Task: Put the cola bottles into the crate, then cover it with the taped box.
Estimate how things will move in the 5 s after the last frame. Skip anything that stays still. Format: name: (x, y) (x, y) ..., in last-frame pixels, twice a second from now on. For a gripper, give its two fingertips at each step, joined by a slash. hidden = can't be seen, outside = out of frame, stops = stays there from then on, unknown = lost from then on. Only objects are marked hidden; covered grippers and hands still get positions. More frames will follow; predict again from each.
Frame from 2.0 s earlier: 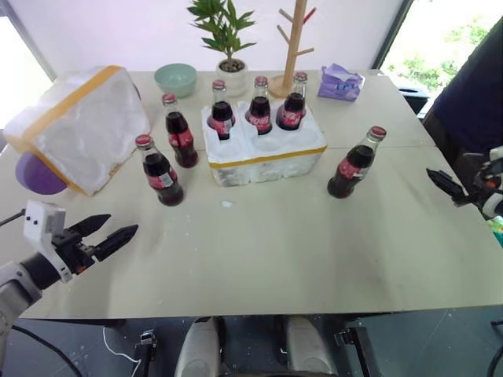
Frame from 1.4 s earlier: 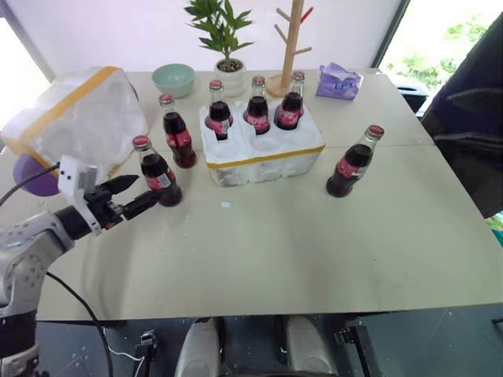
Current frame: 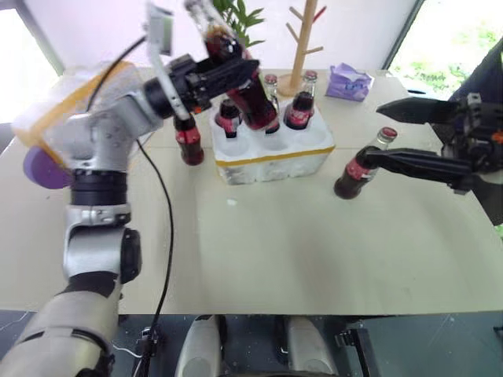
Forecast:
glass cola bottle: (234, 63) (272, 114) (276, 131) stops
glass cola bottle: (186, 130) (186, 130) (186, 130) (186, 130) (186, 130) (184, 127) (174, 92) (200, 112) (226, 132) (231, 136) (231, 136)
left gripper: (242, 57)/(260, 62) (274, 107)/(296, 120) (223, 118)/(248, 134) (157, 117)/(183, 132) (176, 124)/(198, 138) (183, 126)/(202, 136) (181, 100)/(200, 111) (204, 108)/(221, 123) (227, 115)/(242, 134) (216, 98)/(224, 126) (234, 137)/(242, 170)
right gripper: (364, 154)/(376, 110) (362, 153)/(381, 115) (355, 157)/(377, 123) (348, 158)/(368, 125) (343, 156)/(362, 124) (342, 155)/(362, 124) (343, 167)/(362, 134) (345, 169)/(364, 136) (346, 172)/(367, 138) (372, 180)/(399, 160) (354, 177)/(381, 167)

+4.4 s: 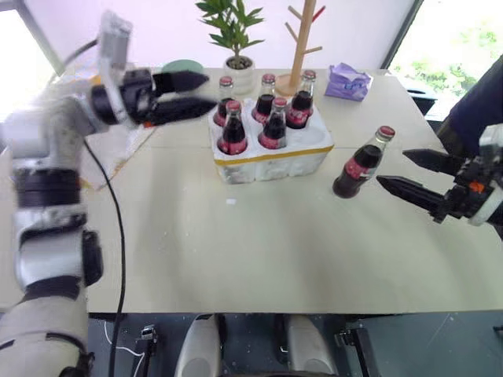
glass cola bottle: (362, 164) (362, 164) (362, 164) (365, 150) (319, 90) (307, 118) (310, 126) stops
white foam box with yellow tape: (82, 126) (82, 126) (82, 126) (82, 126) (82, 126) (82, 126) (82, 126) (82, 126) (82, 126) (86, 121) (85, 100)
left gripper: (210, 78)/(219, 103) (232, 137)/(239, 170) (243, 136)/(251, 167) (240, 132)/(251, 164) (233, 125)/(244, 158) (199, 124)/(214, 156) (134, 119)/(154, 152) (0, 170)/(28, 188) (38, 154)/(57, 173) (57, 156)/(69, 173) (51, 141)/(61, 152)
right gripper: (376, 177)/(402, 152) (357, 180)/(385, 170) (340, 164)/(366, 156) (340, 156)/(362, 148) (296, 104)/(317, 97) (293, 122)/(317, 110) (321, 119)/(347, 100) (344, 109)/(361, 73) (342, 112)/(362, 76) (348, 119)/(372, 85) (346, 134)/(368, 101)

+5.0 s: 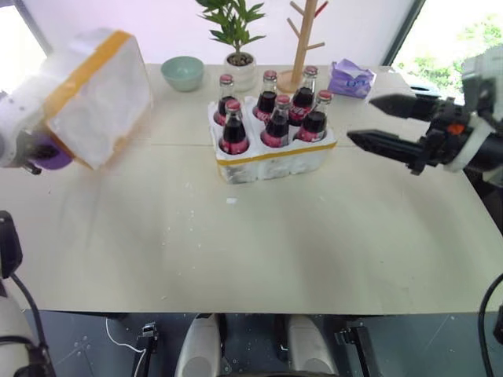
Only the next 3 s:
white foam box with yellow tape: (85, 100) (203, 41) (255, 17) (281, 74) (277, 97) (273, 102) (269, 105)
left gripper: (51, 141)/(61, 152) (127, 52)/(132, 66) (170, 12)/(173, 27) (197, 68)/(200, 80) (201, 90)/(204, 102) (171, 109)/(176, 126) (135, 127)/(143, 148)
right gripper: (346, 134)/(368, 101) (358, 145)/(384, 117) (359, 144)/(387, 122) (362, 132)/(391, 111) (358, 136)/(387, 116) (361, 145)/(386, 124) (364, 152)/(386, 128)

